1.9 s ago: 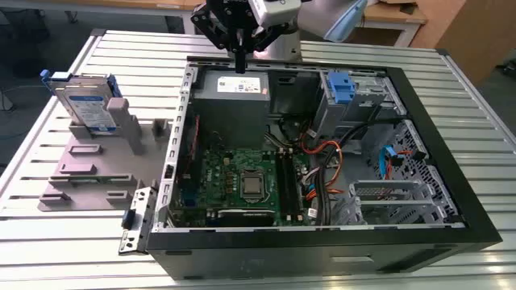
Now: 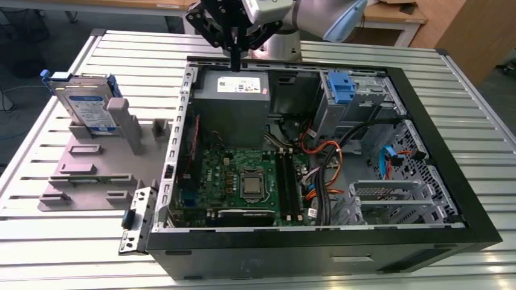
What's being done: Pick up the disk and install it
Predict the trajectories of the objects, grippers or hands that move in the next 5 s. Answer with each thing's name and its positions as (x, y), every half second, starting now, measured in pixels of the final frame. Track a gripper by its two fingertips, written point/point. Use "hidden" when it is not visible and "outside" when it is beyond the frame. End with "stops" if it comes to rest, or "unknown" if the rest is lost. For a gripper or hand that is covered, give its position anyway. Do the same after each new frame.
black robot gripper: (233, 70)/(238, 70) (228, 68)/(233, 68) (224, 67)/(229, 67) (220, 66)/(225, 66) (215, 64)/(220, 64) (210, 62)/(215, 62) (206, 60)/(211, 60) (201, 59)/(206, 59) (197, 59)/(202, 59) (194, 59)/(199, 59) (191, 60)/(196, 59)

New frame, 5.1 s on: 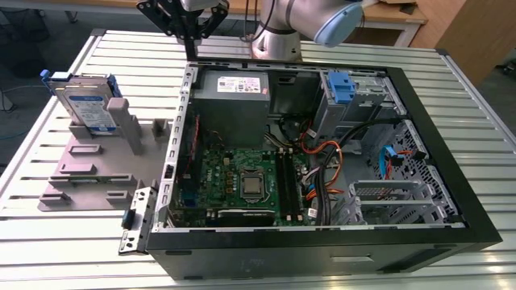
black robot gripper: (190, 60)/(195, 59) (186, 59)/(191, 59) (182, 59)/(187, 58) (178, 59)/(183, 58) (174, 59)/(178, 58) (166, 58)/(171, 57) (160, 58)/(165, 57) (154, 58)/(159, 57) (149, 58)/(154, 57) (146, 58)/(151, 57) (142, 58)/(148, 57)

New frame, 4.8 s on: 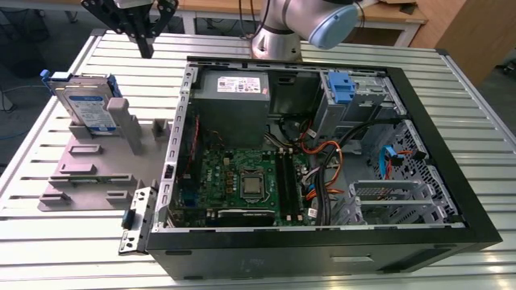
black robot gripper: (144, 58)/(150, 57) (138, 58)/(144, 57) (131, 58)/(136, 57) (123, 58)/(128, 57) (115, 58)/(121, 57) (108, 58)/(114, 57) (101, 59)/(107, 57) (95, 59)/(101, 58) (90, 60)/(96, 58) (85, 60)/(91, 59) (80, 61)/(86, 59)

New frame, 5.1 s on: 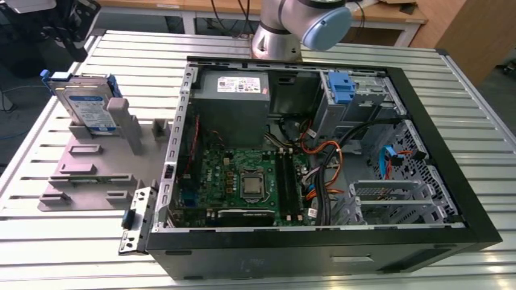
black robot gripper: (79, 61)/(85, 60) (78, 61)/(83, 60) (76, 62)/(82, 60) (75, 62)/(80, 60) (74, 62)/(80, 60) (74, 64)/(79, 63) (73, 68)/(78, 66) (72, 70)/(77, 68) stops

